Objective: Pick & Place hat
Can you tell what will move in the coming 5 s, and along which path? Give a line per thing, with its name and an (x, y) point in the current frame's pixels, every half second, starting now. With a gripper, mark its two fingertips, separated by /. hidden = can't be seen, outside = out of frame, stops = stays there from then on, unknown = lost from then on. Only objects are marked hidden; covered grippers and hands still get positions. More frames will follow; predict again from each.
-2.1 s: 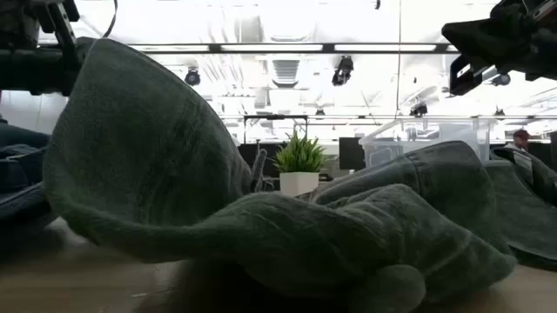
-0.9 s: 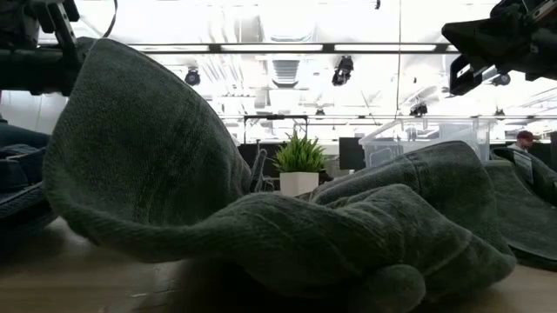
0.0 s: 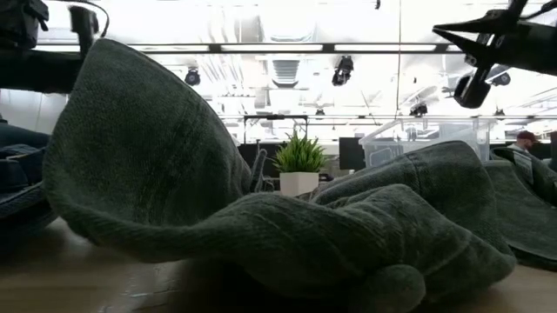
dark green baseball cap: (518, 207) (518, 207) (518, 207) (518, 207) (518, 207) (517, 205) (512, 191) (484, 139) (452, 88) (425, 45) (418, 34)
robot's right gripper: (431, 32)/(431, 32) outside outside outside/(428, 20) (480, 108)/(442, 143) (516, 172)/(476, 202) (510, 168)/(509, 169) (438, 83)/(438, 83) (414, 45)/(414, 45) (413, 12)/(413, 12) outside

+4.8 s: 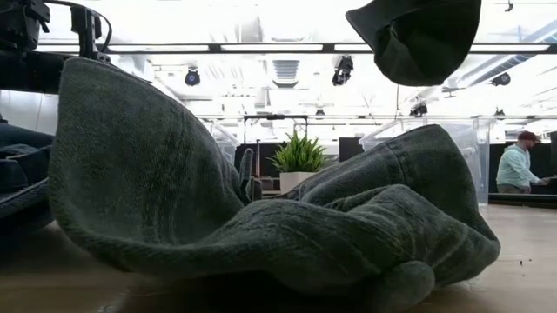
dark green baseball cap: (419, 37) (415, 31) (413, 29) (410, 41) (415, 64) (420, 90) (427, 116) (430, 136) (432, 151) (433, 160) (433, 165)
clear plastic bin: (426, 161) (426, 161) (426, 161) (426, 161) (426, 161) (426, 161) (420, 158) (418, 159) stops
robot's right gripper: (420, 3)/(420, 3) outside outside (415, 8)/(415, 8) (417, 34)/(417, 34) (421, 63)/(421, 63) (421, 95)/(421, 95) (414, 118)/(414, 118) (412, 135)/(412, 135) (409, 142)/(410, 142) (406, 131)/(414, 131)

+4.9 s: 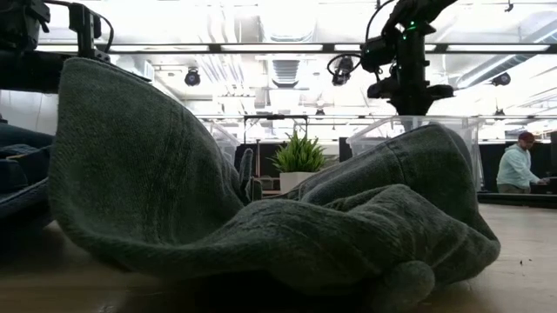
dark green baseball cap: (263, 197) (263, 197) (263, 197) (263, 197) (263, 197) (263, 197) (263, 197) (263, 197) (263, 197) (263, 197) (311, 212)
robot's right gripper: (407, 132)/(413, 132) (395, 112)/(406, 114) (373, 45)/(380, 51) (360, 19)/(364, 26) (328, 7)/(331, 15) (295, 17)/(302, 35) (277, 49)/(294, 83) (286, 107)/(313, 139) (296, 155)/(322, 178) (294, 170)/(322, 197) (301, 181)/(313, 193)

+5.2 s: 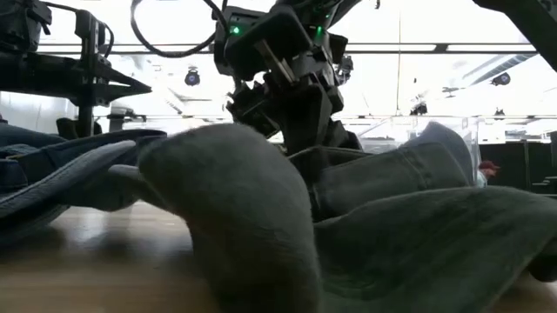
dark green baseball cap: (344, 222) (311, 153) (278, 85) (280, 7) hidden hidden hidden hidden hidden hidden (349, 7)
robot's right gripper: (304, 176)/(305, 177) (293, 116)/(293, 117) (290, 54)/(291, 55) outside outside outside outside outside outside outside outside

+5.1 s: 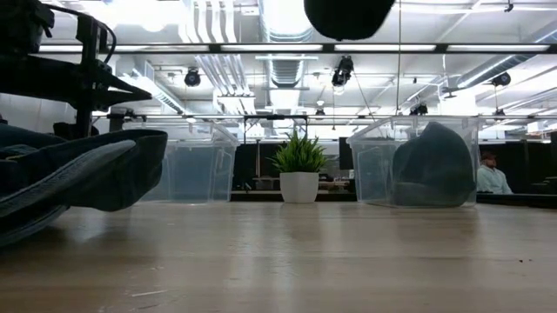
dark green baseball cap: (433, 165) (433, 165) (433, 165) (433, 165) (433, 166) (433, 170) (424, 172) (413, 174) stops
dark green baseball cap: (349, 7) (366, 28) (363, 57) (376, 75) (418, 101) (428, 131) (418, 145) (405, 154) (412, 150) stops
clear plastic bin: (415, 161) (415, 161) (415, 161) (415, 161) (415, 161) (415, 161) (405, 161) (393, 162) stops
robot's right gripper: outside outside (381, 32)/(382, 32) (392, 50)/(392, 50) (426, 71)/(427, 71) (425, 112)/(425, 112) (404, 133)/(404, 133) (398, 135)/(399, 135) (402, 117)/(410, 118) (407, 51)/(418, 56) outside

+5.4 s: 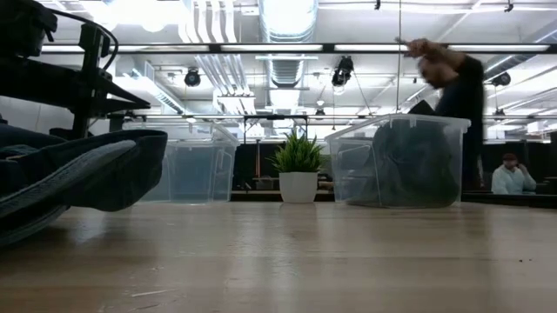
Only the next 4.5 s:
robot's left gripper: (146, 110)/(146, 110) (145, 112)/(146, 112) (148, 94)/(148, 92) (149, 58)/(149, 41) (154, 28)/(157, 7) (134, 57)/(138, 37) (88, 108)/(91, 85) (44, 146)/(46, 125) (30, 161)/(29, 143) (43, 152)/(43, 152)

